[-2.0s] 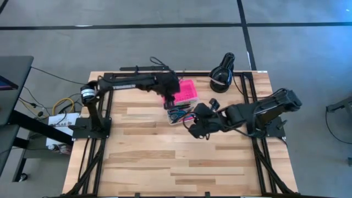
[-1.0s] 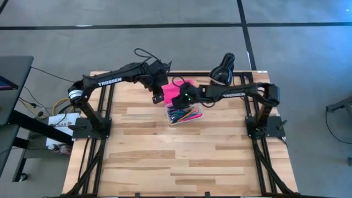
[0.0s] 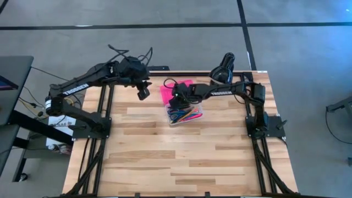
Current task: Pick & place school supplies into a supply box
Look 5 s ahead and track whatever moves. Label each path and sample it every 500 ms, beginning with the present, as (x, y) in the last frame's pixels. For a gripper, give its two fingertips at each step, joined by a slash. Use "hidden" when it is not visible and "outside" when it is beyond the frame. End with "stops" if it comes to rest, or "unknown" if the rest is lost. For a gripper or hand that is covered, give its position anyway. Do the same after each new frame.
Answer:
supply box with pink lid: (181, 102) (181, 102) (181, 102) (181, 102) (181, 105) (178, 115) (177, 120) stops
robot's left gripper: (150, 79)/(151, 83) (150, 80)/(151, 84) (150, 80)/(152, 84) (150, 81)/(152, 85) (150, 81)/(152, 85) (150, 81)/(152, 85) (150, 82)/(151, 86) (155, 93)/(155, 97) (158, 105)/(157, 109) (160, 109)/(160, 113) (156, 113)/(155, 116)
robot's right gripper: (179, 100)/(181, 99) (180, 101)/(182, 99) (181, 100)/(183, 99) (181, 101)/(183, 100) (180, 105)/(183, 103) (178, 114)/(180, 112) (175, 126)/(177, 124) (177, 127)/(179, 125) (181, 136)/(184, 134) (185, 138)/(188, 136) (188, 138)/(191, 136)

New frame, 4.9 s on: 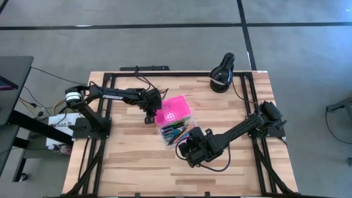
supply box with pink lid: (177, 121) (174, 123) (171, 127) (170, 128) (170, 128) (170, 128) (170, 130) (171, 132) stops
robot's left gripper: (157, 111)/(157, 115) (155, 120)/(155, 124) (155, 131)/(155, 135) (157, 118)/(157, 122) (151, 105)/(150, 108) (148, 111)/(147, 115) (150, 117)/(149, 120) (149, 123)/(148, 126) (147, 128)/(146, 131) (147, 123)/(147, 126) (147, 120)/(147, 123)
robot's right gripper: (187, 138)/(190, 136) (188, 137)/(191, 136) (190, 137)/(193, 135) (190, 139)/(193, 137) (189, 153)/(191, 151) (190, 162)/(192, 160) (194, 158)/(197, 156) (191, 161)/(194, 158) (190, 158)/(192, 155) (190, 161)/(192, 158) (190, 164)/(192, 162)

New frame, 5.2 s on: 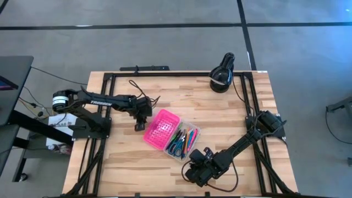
robot's left gripper: (147, 119)/(147, 122) (145, 113)/(146, 116) (144, 107)/(145, 110) (145, 111)/(145, 115) (147, 112)/(147, 115) (148, 113)/(147, 117) (149, 116)/(148, 119) (149, 121)/(148, 124) (152, 120)/(151, 124) (152, 123)/(151, 126) (154, 125)/(152, 128)
robot's right gripper: (190, 164)/(192, 161) (190, 162)/(192, 160) (190, 162)/(193, 161) (188, 159)/(191, 157) (189, 146)/(191, 143) (189, 147)/(190, 144) (194, 156)/(195, 153) (192, 152)/(193, 150) (194, 145)/(196, 143) stops

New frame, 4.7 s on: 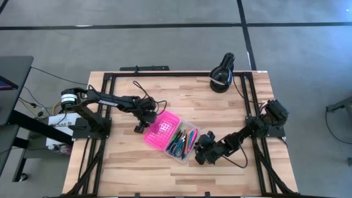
robot's left gripper: (153, 125)/(152, 128) (153, 125)/(152, 129) (153, 125)/(152, 128) (153, 125)/(152, 128) (154, 125)/(152, 128) (155, 122)/(154, 125) (158, 123)/(157, 127) (163, 127)/(162, 131) (165, 126)/(164, 130) (168, 129)/(166, 133) (161, 122)/(160, 126)
robot's right gripper: (193, 147)/(194, 144) (193, 147)/(194, 144) (193, 147)/(194, 144) (193, 146)/(194, 144) (193, 146)/(194, 144) (193, 146)/(194, 144) (192, 146)/(194, 144) (189, 144)/(191, 141) (184, 134)/(186, 132) (183, 132)/(185, 130) (178, 132)/(179, 129)

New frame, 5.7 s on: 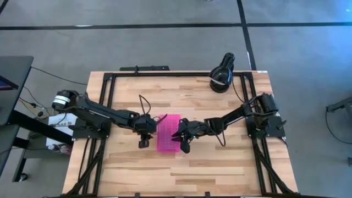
robot's left gripper: (153, 134)/(153, 137) (159, 136)/(158, 140) (159, 136)/(159, 139) (159, 132)/(159, 136) (162, 129)/(162, 132) (162, 126)/(162, 130) (155, 110)/(155, 115) (141, 110)/(141, 114) (135, 110)/(135, 114) (133, 113)/(133, 118) (134, 116)/(133, 120)
robot's right gripper: (172, 139)/(172, 136) (172, 138)/(173, 135) (172, 137)/(173, 135) (172, 134)/(172, 131) (176, 130)/(176, 127) (176, 130)/(177, 127) (188, 121)/(188, 117) (206, 117)/(206, 113) (214, 113)/(214, 109) (216, 111)/(216, 108) (218, 114)/(218, 111)

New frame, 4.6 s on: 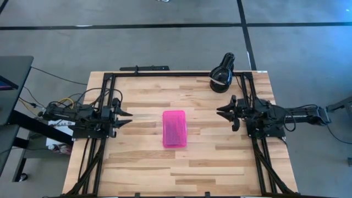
robot's left gripper: (133, 115)/(133, 120) (134, 116)/(133, 120) (137, 124)/(136, 128) (137, 116)/(137, 121) stops

